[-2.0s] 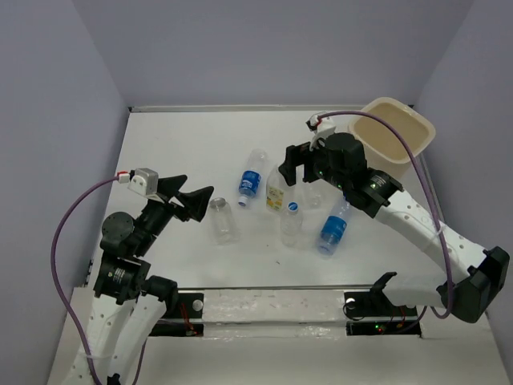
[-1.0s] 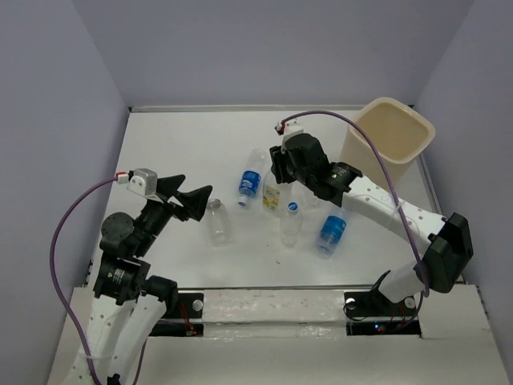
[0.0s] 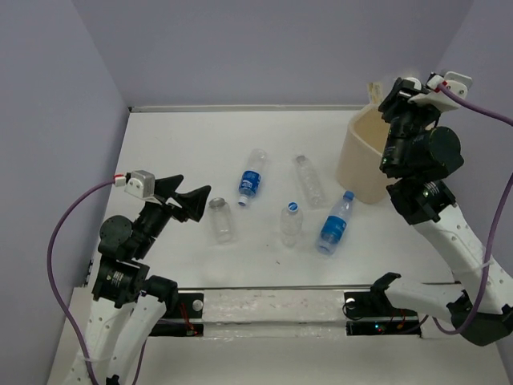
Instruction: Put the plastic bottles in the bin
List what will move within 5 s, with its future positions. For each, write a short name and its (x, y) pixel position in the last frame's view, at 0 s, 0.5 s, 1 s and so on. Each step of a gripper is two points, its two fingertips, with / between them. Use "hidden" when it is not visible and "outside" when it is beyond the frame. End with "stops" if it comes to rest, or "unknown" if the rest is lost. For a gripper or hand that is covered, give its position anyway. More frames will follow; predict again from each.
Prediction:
yellow-label bottle: (389, 91) hidden hidden hidden hidden (376, 142) (370, 143) (368, 142) (370, 143) (367, 141) (360, 137)
clear bottle with blue-and-white cap: (291, 224) (291, 224) (291, 224) (291, 224) (291, 224) (291, 224) (291, 224) (293, 196) hidden hidden hidden
right gripper: (383, 111)/(406, 100) (378, 114)/(398, 112) (373, 135)/(392, 130) (373, 143)/(393, 142) (369, 139)/(384, 148) (296, 197)/(315, 194) (287, 225)/(303, 220) (294, 201)/(306, 202) (336, 151)/(350, 152) (376, 122)/(393, 122) (375, 132)/(391, 132)

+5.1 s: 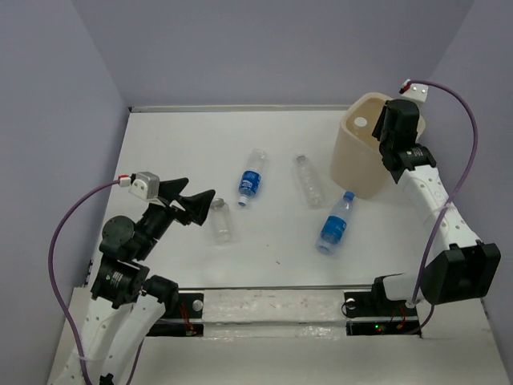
blue-label bottle with white cap: (252, 177) (252, 177) (252, 177) (252, 177) (252, 177) (252, 173) (265, 159) (359, 97) hidden hidden hidden
right gripper: (374, 135)/(390, 135) (364, 132)/(380, 139) (304, 147)/(321, 151) (259, 157)/(277, 159) (245, 158)/(262, 161) (249, 155)/(263, 158) (267, 139)/(283, 145) (366, 71)/(402, 89) (368, 78)/(411, 90) (360, 94)/(400, 105) (317, 132)/(339, 136)

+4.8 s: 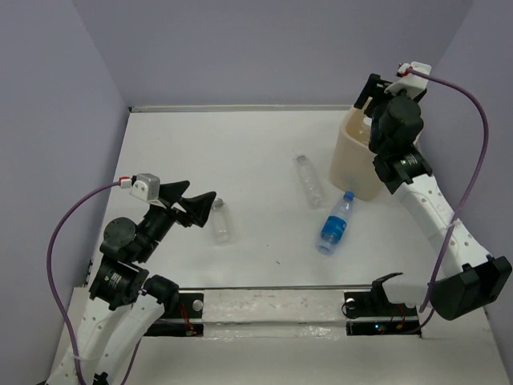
slim clear unlabeled bottle: (309, 181) (309, 181) (309, 181) (309, 181) (309, 181) (308, 184) (306, 159) (373, 98) (388, 103) (383, 109) hidden
left gripper: (189, 181)/(216, 192) (163, 180)/(194, 179) (154, 179)/(180, 174) (160, 182)/(191, 179) (163, 182)/(192, 181) stops
right gripper: (357, 106)/(381, 114) (240, 184)/(257, 179) (229, 210)/(246, 205) (299, 165)/(315, 165) (285, 173)/(301, 169) (287, 175)/(303, 170) (290, 148)/(305, 146) (362, 91)/(384, 93) (373, 101)/(395, 102) (370, 112)/(391, 113) (361, 124)/(377, 128)

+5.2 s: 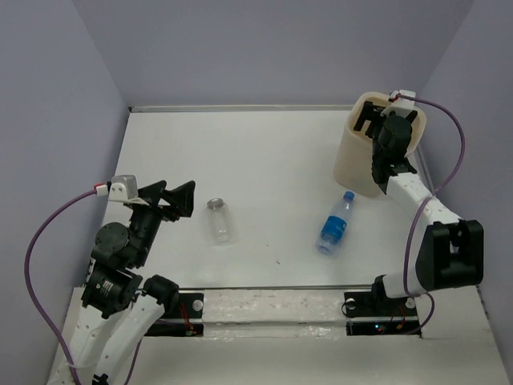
clear bottle with blue-and-white cap: hidden hidden hidden (372, 154) (372, 154) hidden hidden (372, 154) (372, 154) hidden (356, 146)
blue-label bottle with blue cap: (335, 224) (335, 224) (335, 224) (335, 224) (334, 223) (351, 174) (377, 103) (408, 103) (400, 117) (387, 126) (386, 126)
right gripper: (356, 130)/(371, 136) (348, 161)/(363, 167) (340, 192)/(355, 199) (329, 210)/(345, 217) (326, 213)/(341, 221) (339, 173)/(356, 181) (359, 112)/(380, 119) (395, 82)/(436, 94) (392, 97)/(432, 111) (387, 100)/(428, 119) (335, 117)/(350, 123)

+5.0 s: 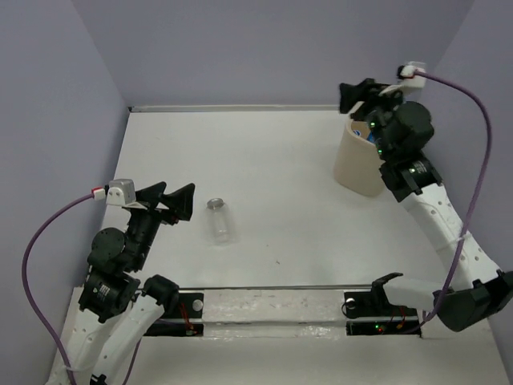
clear jar with silver lid: (220, 221) (220, 221) (222, 219) (251, 192) (377, 107) (391, 103) (385, 112) (379, 122) (374, 124) stops
left gripper: (165, 182)/(194, 184) (154, 182)/(183, 178) (153, 182)/(182, 178) (154, 182)/(184, 179) (156, 184)/(185, 182) (157, 185)/(185, 183) (157, 185)/(186, 183) (157, 185)/(186, 184) (156, 184)/(185, 182) (157, 183)/(187, 181) (156, 174)/(184, 178)
right gripper: (343, 111)/(358, 118) (239, 192)/(255, 188) (212, 217)/(228, 212) (237, 195)/(255, 193) (355, 115)/(377, 121) (373, 105)/(393, 115) (371, 110)/(389, 120) (370, 115)/(385, 125) (370, 123)/(383, 130) (370, 124)/(385, 133) (355, 166)/(375, 158)

